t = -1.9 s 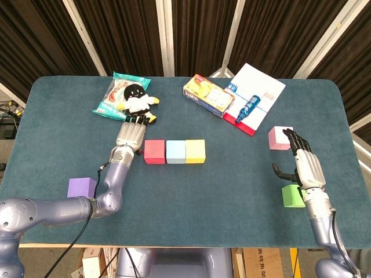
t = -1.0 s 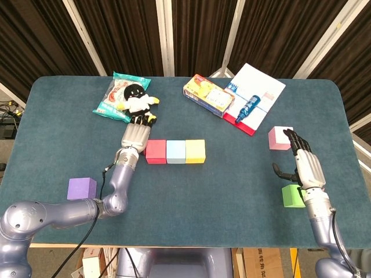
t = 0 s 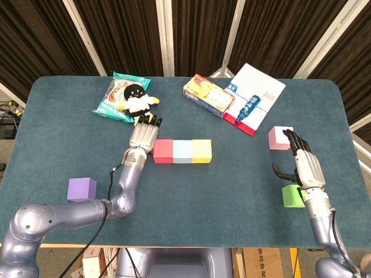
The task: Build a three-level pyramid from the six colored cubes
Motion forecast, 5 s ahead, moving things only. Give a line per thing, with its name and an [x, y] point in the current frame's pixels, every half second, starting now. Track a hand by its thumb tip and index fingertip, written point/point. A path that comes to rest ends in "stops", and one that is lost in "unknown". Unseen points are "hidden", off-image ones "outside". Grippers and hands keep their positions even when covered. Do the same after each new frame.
green cube: [297, 196] [297, 196] [297, 196] [297, 196] [297, 196] [297, 196] [297, 196] [297, 196] [294, 194] [275, 178] [237, 156]
left robot hand: [152, 152]/[161, 119] [147, 152]/[155, 119] [138, 152]/[143, 117] [111, 154]/[108, 114] [86, 162]/[78, 118] [79, 164]/[70, 118] [81, 164]/[72, 118] [82, 164]/[73, 119] [83, 166]/[75, 120] [86, 169]/[80, 123] [83, 166]/[75, 121]
right robot hand: [273, 164]/[283, 130] [272, 166]/[281, 132] [272, 167]/[280, 133] [272, 167]/[280, 134] [280, 174]/[286, 139] [298, 191]/[301, 155] [299, 206]/[298, 172] [295, 209]/[293, 175] [291, 205]/[289, 171] [272, 190]/[270, 153] [236, 168]/[229, 132]

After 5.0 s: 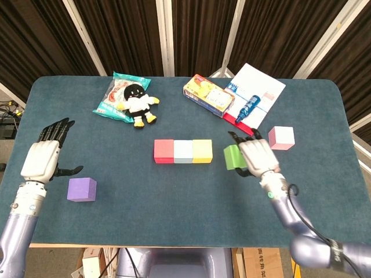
green cube: [237, 156] [210, 149] [196, 145] [192, 144] [192, 143] [193, 142] [196, 142] [197, 143] stops
right robot hand: [236, 168]/[229, 132] [206, 161]/[202, 125] [190, 158]/[189, 122] [186, 156]/[185, 121] [186, 155]/[184, 120] [187, 154]/[185, 120] [190, 154]/[188, 119] [192, 154]/[189, 120] [191, 155]/[189, 121] stops

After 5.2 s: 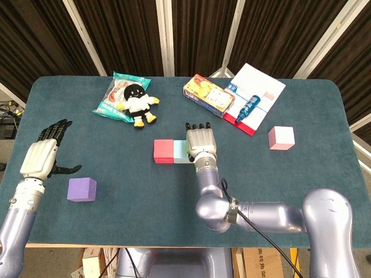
purple cube: [82, 189] [82, 189] [82, 189] [82, 189] [82, 189] [82, 189] [82, 189] [82, 189] [89, 180] [107, 163] [133, 148]
left robot hand: [81, 166]/[72, 121] [81, 166]/[72, 121] [82, 166]/[72, 122] [81, 170]/[72, 125] [79, 177]/[72, 133] [71, 193]/[69, 150] [70, 202]/[72, 162] [76, 200]/[79, 164] [86, 191]/[89, 154] [103, 174]/[106, 135] [130, 158]/[134, 119]
right robot hand: [190, 156]/[187, 123] [189, 158]/[186, 125] [206, 156]/[204, 122] [244, 156]/[247, 121] [276, 166]/[285, 132] [288, 169]/[300, 135] [288, 168]/[300, 134] [287, 168]/[299, 134] [287, 168]/[299, 135] [288, 167]/[301, 134] [290, 166]/[304, 132]

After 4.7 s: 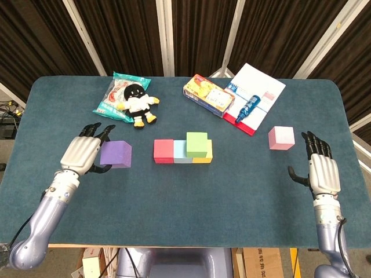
purple cube: [115, 155] [144, 144] [159, 143] [165, 143] [169, 143] [171, 144] [172, 145] [172, 145] [174, 144] stops
left robot hand: [111, 166]/[115, 126] [142, 153]/[147, 115] [157, 151]/[164, 115] [163, 151]/[170, 115] [167, 152]/[174, 116] [169, 152]/[175, 117] [170, 153]/[176, 117] [170, 153]/[177, 117] [172, 152]/[178, 117] stops

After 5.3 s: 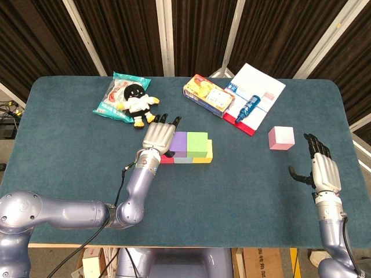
left robot hand: [174, 152]/[181, 117] [174, 155]/[181, 119] [172, 157]/[179, 119] [160, 153]/[167, 114] [146, 148]/[150, 106] [104, 157]/[98, 113] [75, 166]/[63, 121] [71, 164]/[58, 119] [73, 164]/[61, 119] [74, 165]/[63, 119] [75, 165]/[64, 120]
right robot hand: [290, 166]/[304, 134] [289, 166]/[304, 134] [289, 166]/[304, 134] [289, 166]/[303, 134] [287, 168]/[301, 135] [282, 171]/[293, 137] [276, 163]/[284, 128] [276, 156]/[279, 124] [277, 150]/[279, 121] [275, 143]/[276, 118] [277, 142]/[277, 118]

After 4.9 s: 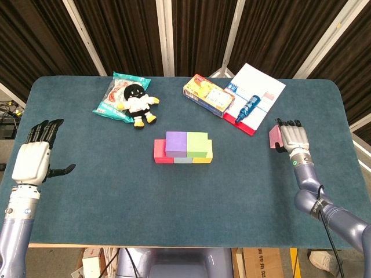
pink cube: [281, 137] [281, 131] [276, 124] [252, 123] [218, 130] [195, 135] [193, 134] hidden hidden hidden hidden
left robot hand: [75, 165]/[64, 119] [76, 166]/[65, 120] [81, 170]/[72, 125] [84, 173]/[74, 127] [83, 172]/[72, 127] [82, 172]/[71, 126] [82, 172]/[71, 126] stops
right robot hand: [277, 143]/[277, 119] [277, 138]/[278, 113] [274, 133]/[271, 103] [252, 134]/[245, 101] [216, 142]/[208, 108] [191, 148]/[183, 113] [187, 149]/[181, 113] [184, 150]/[178, 114] stops

